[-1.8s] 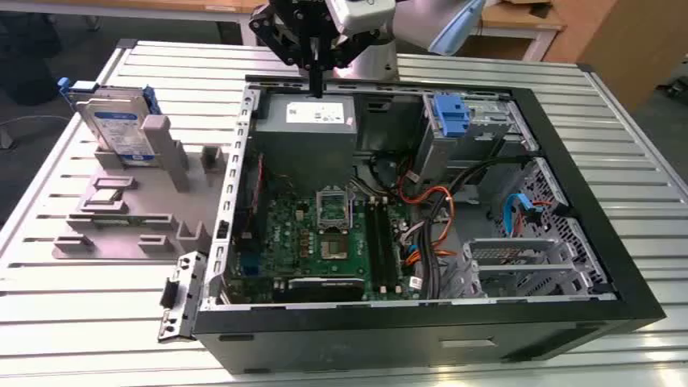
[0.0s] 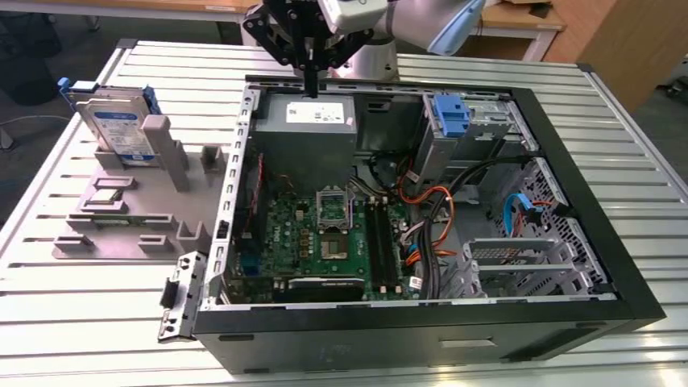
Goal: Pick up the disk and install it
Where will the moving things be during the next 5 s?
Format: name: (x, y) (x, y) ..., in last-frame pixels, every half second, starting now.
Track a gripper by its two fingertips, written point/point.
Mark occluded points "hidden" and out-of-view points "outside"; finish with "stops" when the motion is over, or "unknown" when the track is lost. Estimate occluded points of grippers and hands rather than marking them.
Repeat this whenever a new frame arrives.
gripper: (313, 94)/(313, 94) (307, 94)/(307, 94) (307, 94)/(307, 94) (306, 95)/(306, 95) (304, 95)/(304, 95) (303, 95)/(303, 95) (301, 95)/(301, 95) (299, 95)/(299, 95) stops

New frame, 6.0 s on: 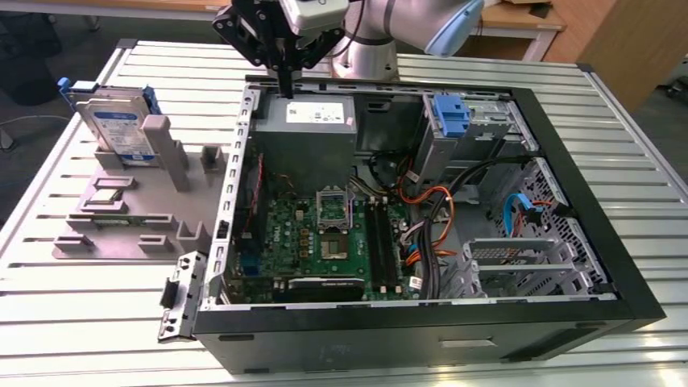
gripper: (291, 95)/(290, 95) (289, 95)/(289, 95) (289, 95)/(289, 95) (287, 95)/(287, 95) (284, 95)/(283, 95) (281, 95)/(281, 95) (280, 95)/(280, 95) (280, 95)/(280, 95) (278, 96)/(278, 96) (272, 96)/(272, 96) (266, 97)/(265, 97)

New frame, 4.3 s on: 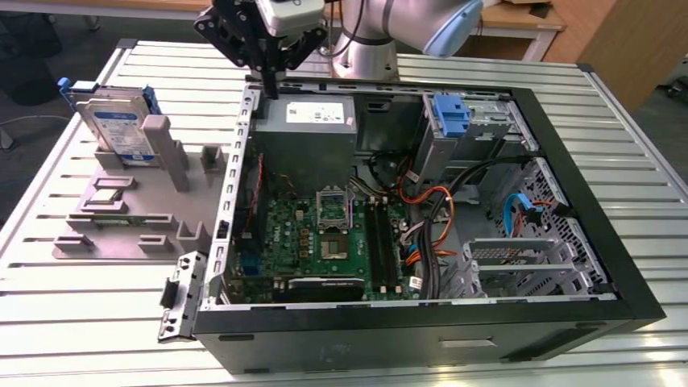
gripper: (275, 96)/(275, 96) (268, 97)/(268, 97) (263, 97)/(263, 97) (262, 97)/(262, 97) (261, 97)/(261, 97) (258, 97)/(258, 97) (255, 98)/(254, 98) (252, 98)/(251, 98) (250, 98)/(249, 98) stops

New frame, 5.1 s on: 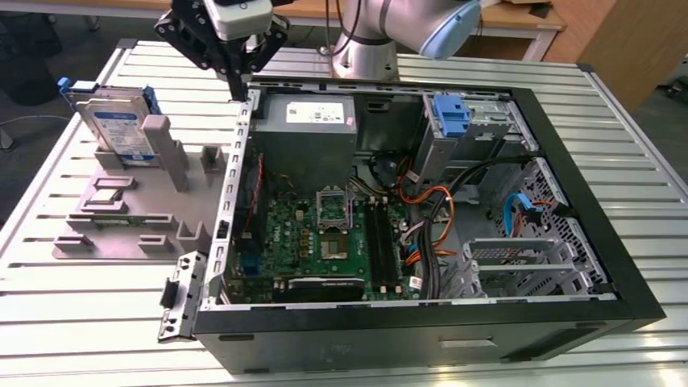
gripper: (244, 99)/(244, 99) (241, 99)/(241, 99) (238, 99)/(238, 99) (234, 99)/(234, 99) (232, 99)/(232, 99) (231, 99)/(231, 99) (228, 100)/(228, 100) (224, 100)/(224, 100) (220, 100)/(220, 100) (215, 101)/(215, 101) (212, 101)/(212, 101)

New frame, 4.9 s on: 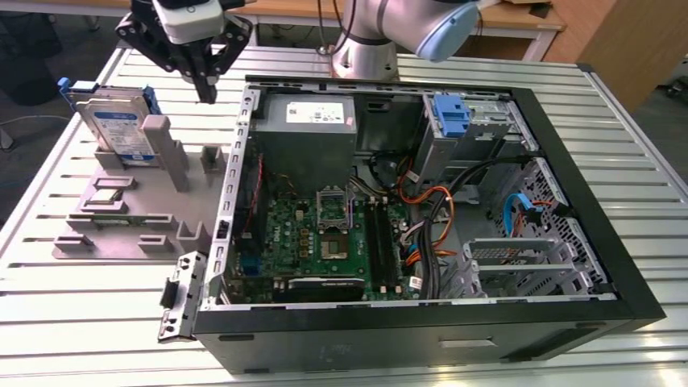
gripper: (213, 101)/(212, 101) (209, 101)/(209, 101) (206, 101)/(206, 101) (203, 102)/(202, 102) (199, 102)/(199, 102) (196, 102)/(196, 102) (193, 102)/(192, 102) (188, 103)/(187, 103) (180, 104)/(180, 104) (172, 104)/(172, 104) (164, 104)/(164, 104)

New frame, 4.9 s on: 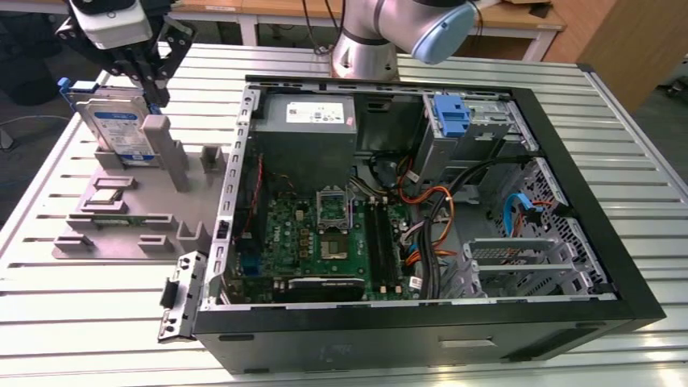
gripper: (166, 104)/(165, 104) (158, 105)/(158, 105) (152, 105)/(152, 105) (147, 105)/(147, 105) (142, 105)/(142, 105) (141, 105)/(141, 105) (139, 105)/(139, 105) (131, 106)/(131, 106) (119, 107)/(119, 107) (106, 108)/(106, 108) (98, 110)/(98, 110)

